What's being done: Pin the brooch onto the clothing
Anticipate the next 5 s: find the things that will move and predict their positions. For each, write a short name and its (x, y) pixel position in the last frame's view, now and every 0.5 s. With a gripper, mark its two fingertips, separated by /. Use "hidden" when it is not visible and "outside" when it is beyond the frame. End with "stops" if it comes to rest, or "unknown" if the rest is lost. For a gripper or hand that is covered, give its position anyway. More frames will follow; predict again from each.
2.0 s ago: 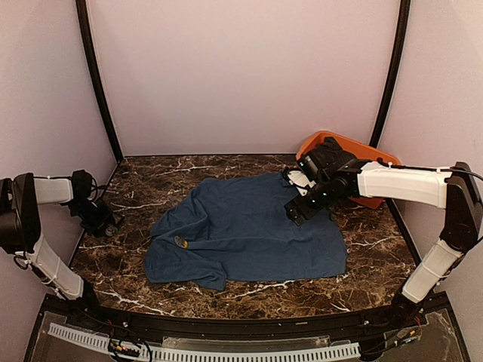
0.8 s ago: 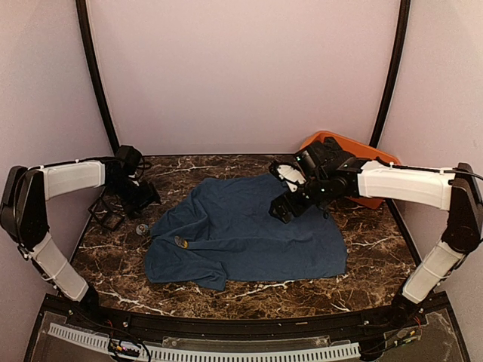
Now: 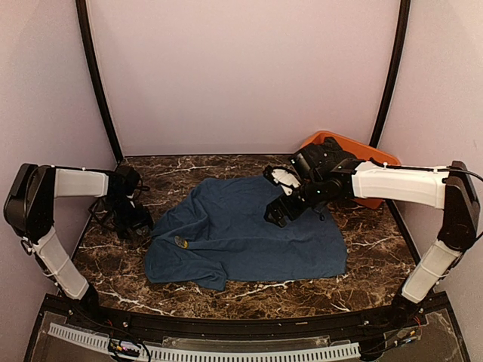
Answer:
round brooch with white back: (142, 229) (142, 229) (140, 229) (140, 229) (140, 229) (142, 218) (177, 198) (210, 210) (242, 225) stops
robot's left gripper: (132, 238)/(152, 229) (133, 235)/(150, 228) (132, 233)/(147, 228) (135, 232)/(147, 228) (136, 232)/(147, 228) (136, 218)/(147, 214) (175, 197)/(186, 192) (231, 219)/(241, 213) (238, 221)/(247, 214) (233, 226)/(245, 218) (234, 222)/(243, 213)
robot's right gripper: (265, 219)/(287, 201) (265, 219)/(286, 201) (266, 223)/(288, 205) (267, 223)/(288, 205) (267, 222)/(288, 204) (266, 222)/(287, 204) (259, 216)/(280, 199) (257, 214)/(278, 198) (248, 227)/(269, 215) (242, 229)/(261, 222) (245, 225)/(258, 226)

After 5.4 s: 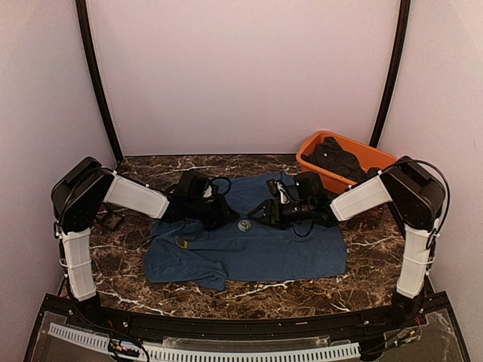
round brooch with white back: (244, 225) (245, 225) (245, 225) (245, 225) (245, 225) (247, 225) (246, 223) (248, 216) hidden (249, 216) (243, 212)
robot's left gripper: (238, 217)/(239, 216) (236, 226)/(237, 226) (237, 227)/(238, 227) (234, 224)/(235, 224) (238, 224)/(238, 224) (240, 225)/(240, 225) (240, 225)/(240, 225) (236, 226)/(239, 222) (216, 196)/(227, 180) (217, 202)/(228, 187) (228, 201)/(237, 191)
robot's right gripper: (249, 216)/(259, 221) (246, 213)/(255, 220) (246, 216)/(256, 223) (246, 217)/(256, 224) (246, 217)/(256, 225) (245, 218)/(255, 226) (245, 221)/(249, 225) (250, 222)/(251, 222) (249, 200)/(250, 199) (258, 218)/(258, 217) (245, 210)/(244, 210)

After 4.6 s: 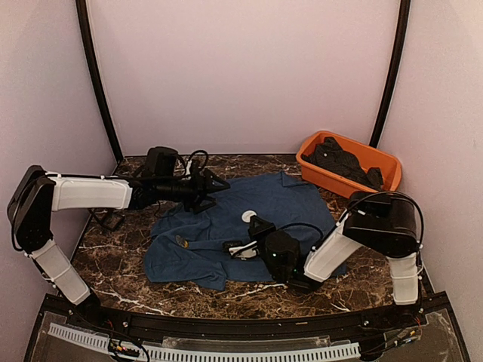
round brooch with white back: (249, 216) (242, 212) (239, 209) (239, 209) (239, 209) (239, 209) (239, 208) (241, 204) (233, 180) (221, 165) (222, 182)
robot's left gripper: (218, 202)/(229, 186) (230, 204)/(237, 197) (230, 207)/(234, 201) (230, 198)/(233, 191) (231, 200)/(233, 194) (234, 206)/(236, 200) (236, 206)/(237, 204) (238, 200)/(238, 200) (231, 179)/(232, 179) (215, 160)/(215, 160) (218, 180)/(218, 180)
robot's right gripper: (253, 218)/(253, 217) (243, 210)/(243, 210) (243, 210)/(243, 210) (243, 211)/(243, 210) (243, 211)/(243, 210) (243, 211)/(243, 210) (243, 210)/(243, 209) (245, 215)/(243, 195) (254, 169)/(285, 141) (254, 185)/(261, 182) (245, 185)/(244, 191)

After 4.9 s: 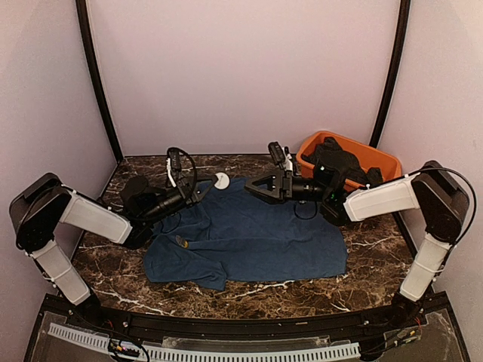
round brooch with white back: (221, 181) (226, 184) (230, 182) (230, 181) (232, 180) (246, 190) (257, 233) (261, 244) (261, 243) (263, 236) (263, 234)
robot's left gripper: (216, 178)/(216, 178) (223, 183)/(223, 183) (225, 178)/(225, 178) (225, 178)/(225, 178) (224, 178)/(225, 177) (205, 145)/(212, 148) (241, 207)/(239, 220) (255, 225)/(253, 235) (259, 235)/(257, 240) (257, 232)/(256, 238) (259, 227)/(259, 229)
robot's right gripper: (247, 183)/(245, 188) (241, 180)/(241, 183) (239, 183)/(238, 186) (233, 185)/(233, 187) (232, 187)/(232, 187) (250, 190)/(250, 190) (263, 238)/(263, 237) (267, 246)/(267, 246) (268, 247)/(268, 246) (269, 239)/(269, 238) (269, 238)/(269, 238)

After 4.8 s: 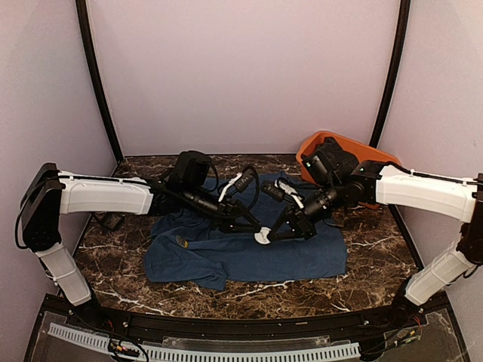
round brooch with white back: (263, 235) (264, 232) (265, 229) (267, 223) (268, 220) (268, 224) (268, 228) stops
robot's left gripper: (259, 226)/(259, 229) (259, 228)/(258, 231) (259, 229)/(259, 229) (260, 224)/(260, 224) (261, 218)/(261, 218) (260, 218)/(259, 222) (258, 213)/(258, 223) (262, 219)/(262, 228) (265, 227)/(264, 235) (265, 230)/(265, 233) (265, 232)/(265, 233)
robot's right gripper: (269, 238)/(269, 238) (270, 235)/(270, 234) (270, 233)/(270, 232) (275, 223)/(276, 218) (271, 218)/(272, 215) (271, 219)/(272, 218) (272, 227)/(272, 227) stops

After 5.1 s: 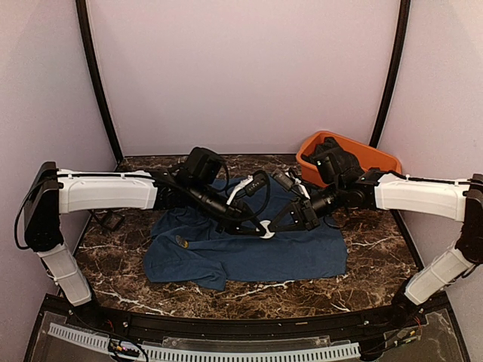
round brooch with white back: (266, 229) (266, 229) (262, 227) (260, 225) (257, 230) (262, 227) (293, 223) (325, 220) (321, 221) (316, 224) (310, 226)
robot's left gripper: (265, 232)/(265, 233) (264, 231)/(265, 232) (262, 229)/(263, 230) (259, 225)/(260, 226) (259, 207)/(263, 212) (234, 179)/(246, 192) (242, 202)/(255, 224) (269, 221)/(277, 242) (280, 232)/(287, 250) (289, 234)/(293, 246) (290, 243)/(291, 245)
robot's right gripper: (269, 229)/(269, 229) (268, 229)/(268, 228) (265, 227)/(265, 227) (263, 225)/(263, 224) (260, 229)/(260, 229) (265, 226)/(266, 225) (311, 210)/(312, 210) (329, 218)/(330, 218) (318, 229)/(319, 229) (312, 223)/(313, 224) (311, 225)/(312, 225)

